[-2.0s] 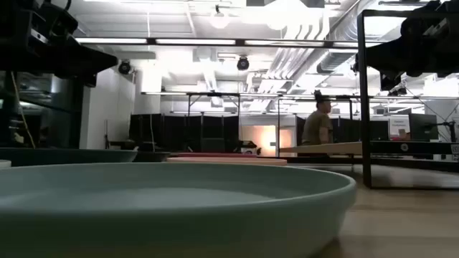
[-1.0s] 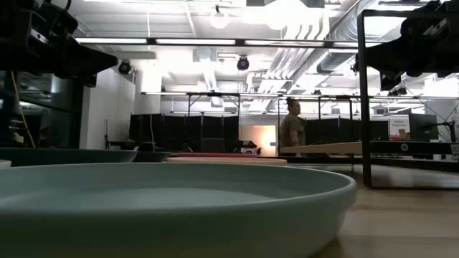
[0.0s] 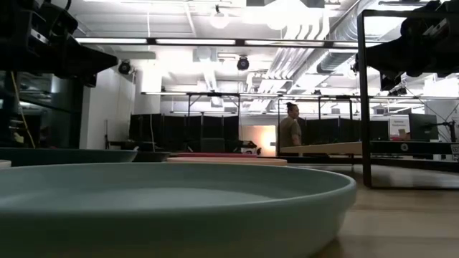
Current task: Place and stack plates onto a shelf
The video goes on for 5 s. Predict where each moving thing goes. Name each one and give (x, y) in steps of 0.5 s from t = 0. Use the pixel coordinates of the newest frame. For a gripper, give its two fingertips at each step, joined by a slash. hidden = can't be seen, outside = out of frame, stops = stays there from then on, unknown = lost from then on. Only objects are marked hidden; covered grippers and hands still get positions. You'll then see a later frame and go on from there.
peach plate: (227, 163) (227, 163) (227, 163) (227, 163) (228, 163) (229, 163) (237, 163) (237, 163) (235, 163) (220, 163) (212, 163)
robot's right gripper: (358, 55)/(357, 57) (358, 55)/(357, 57) outside outside (237, 46)/(241, 52) (245, 152)/(259, 155) (243, 147)/(255, 148) (252, 153)/(262, 154) (255, 166)/(261, 166) (243, 147)/(243, 147) (253, 129)/(253, 130)

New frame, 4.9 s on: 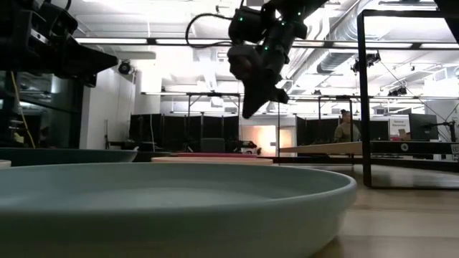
peach plate: (212, 163) (212, 163) (213, 163) (213, 152) (251, 125) (309, 117) (326, 135) (329, 138) stops
robot's left gripper: (118, 62)/(118, 62) (118, 62)/(118, 62) (118, 62)/(118, 62) (118, 62)/(118, 62) (118, 62)/(118, 62) (118, 62)/(118, 62) (118, 62)/(118, 62) (118, 62)/(118, 62) (118, 62)/(118, 62) (119, 57)/(119, 57) (116, 17)/(116, 17)
robot's right gripper: (245, 119)/(245, 119) (254, 152)/(264, 154) (251, 177)/(261, 177) (248, 152)/(248, 152) (260, 105)/(260, 105) (330, 102)/(330, 102) (359, 131)/(359, 131) (363, 135)/(363, 135) (352, 112)/(364, 115) (297, 32)/(304, 45) outside/(272, 10)

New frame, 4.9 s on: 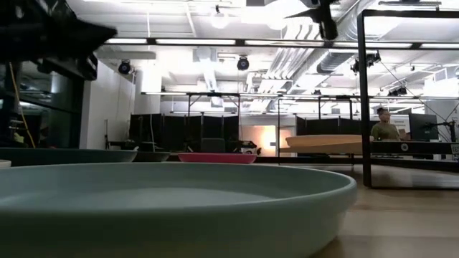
dark green plate: (61, 158) (61, 158) (61, 158) (61, 158) (61, 158) (66, 155) (72, 157) (75, 158) (74, 158) (108, 112) (206, 57)
robot's left gripper: (118, 31)/(118, 31) (129, 19)/(128, 14) (104, 95)/(103, 84) outside/(5, 72) outside outside outside (14, 137)/outside (10, 155)/outside (43, 102)/(42, 102) (180, 28)/(180, 28)
robot's right gripper: outside/(278, 17) outside/(254, 12) outside/(259, 5) (267, 7)/(271, 26) (267, 14)/(271, 32) (268, 16)/(272, 34) (268, 17)/(272, 34) (268, 17)/(272, 34) (268, 17)/(272, 34) (266, 13)/(270, 31) outside

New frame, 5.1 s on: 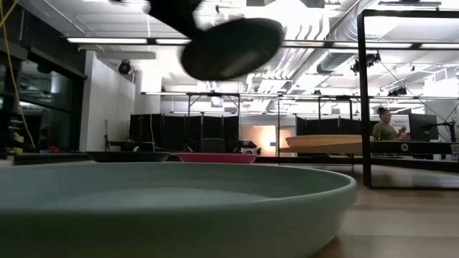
dark green plate: (232, 49) (338, 82) (380, 100) (392, 118) (396, 124) stops
robot's left gripper: (201, 41)/(201, 41) (291, 88)/(291, 88) (325, 107)/(325, 107) (340, 95)/(337, 98) (292, 87)/(288, 88) (209, 58)/(209, 51) outside outside outside outside (5, 142)/outside
robot's right gripper: outside outside outside outside outside outside (282, 4)/(287, 18) outside/(281, 7) outside/(272, 15) (266, 4)/(270, 19) (266, 5)/(271, 20)

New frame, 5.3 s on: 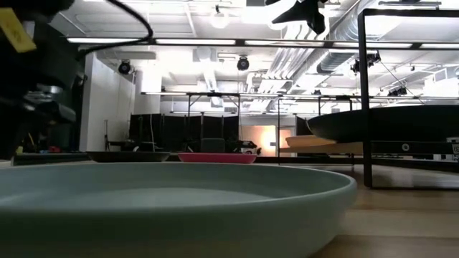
cream plate: (3, 165) (60, 130) (154, 72) (249, 61) (310, 90) (331, 103) (330, 119) (328, 130) stops
robot's left gripper: outside outside (98, 68)/(98, 68) (222, 86)/(222, 86) (285, 100)/(285, 100) (288, 123)/(288, 123) (286, 121)/(289, 119) (288, 107)/(293, 101) (259, 44)/(263, 37) (187, 1)/outside (171, 9)/outside
robot's right gripper: (266, 6)/(271, 21) (269, 10)/(274, 25) outside outside outside outside outside outside/(304, 8) (335, 27)/(341, 39) (294, 43)/(300, 60) (282, 16)/(285, 33)

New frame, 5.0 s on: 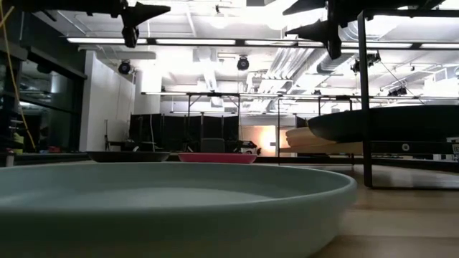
pale green plate: (154, 211) (154, 211) (154, 210) (153, 210) (140, 201) (147, 144) (216, 75) (297, 60) (329, 79) (343, 103) (331, 113)
robot's left gripper: (171, 9)/outside (156, 11)/outside (120, 118)/(129, 105) (131, 165)/(142, 156) (131, 184)/(138, 177) (132, 121)/(132, 121) (160, 94)/(160, 94) (253, 89)/(253, 89) (298, 102)/(298, 102) (299, 117)/(300, 116) (291, 121)/(292, 120)
robot's right gripper: (282, 16)/(285, 33) (282, 16)/(285, 33) (285, 32)/(289, 47) (289, 43)/(293, 58) (290, 47)/(295, 62) (290, 44)/(295, 60) outside outside outside outside outside

